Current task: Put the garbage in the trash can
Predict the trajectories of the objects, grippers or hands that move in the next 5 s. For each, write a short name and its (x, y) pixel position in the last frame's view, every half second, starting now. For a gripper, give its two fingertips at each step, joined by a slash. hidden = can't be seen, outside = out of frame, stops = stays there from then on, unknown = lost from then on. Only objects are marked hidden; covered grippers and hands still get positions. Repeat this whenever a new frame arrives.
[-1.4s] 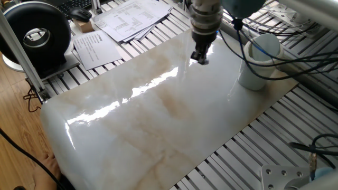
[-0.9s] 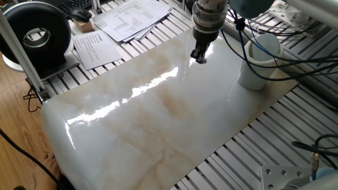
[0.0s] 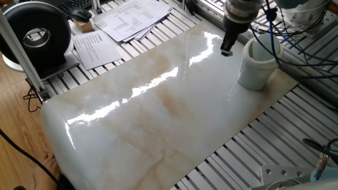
small gray piece of garbage: (228, 53) (239, 52) (250, 52) (256, 51) hidden hidden hidden hidden hidden hidden hidden
gripper: (225, 53)/(225, 53) (238, 47)/(238, 47) (250, 48)/(251, 48) (251, 58)/(254, 44) (252, 58)/(254, 44) (254, 52)/(256, 41) (259, 49)/(260, 37) (258, 53)/(259, 41) (257, 50)/(258, 46) (255, 48)/(255, 47) (264, 43)/(264, 43)

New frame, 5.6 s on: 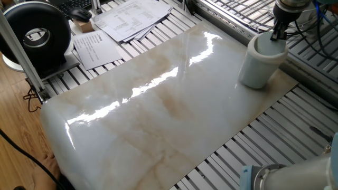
pale green swing-lid trash can: (263, 60) (263, 60) (260, 62) (260, 62) (260, 62) (260, 62) (258, 62) stops
gripper: (271, 40)/(271, 40) (270, 40)/(270, 39) (266, 38)/(266, 38) (259, 39)/(259, 39) (261, 38)/(261, 38) (265, 39)/(265, 39) (258, 42)/(258, 42) (259, 42)/(259, 41) (262, 39)/(262, 39) (260, 40)/(260, 39) (261, 44)/(261, 43)

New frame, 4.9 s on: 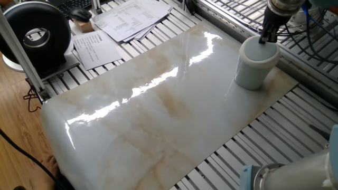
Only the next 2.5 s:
gripper: (260, 43)/(260, 43) (263, 41)/(263, 41) (255, 39)/(255, 39) (243, 42)/(243, 42) (230, 44)/(230, 44) (213, 48)/(213, 47)

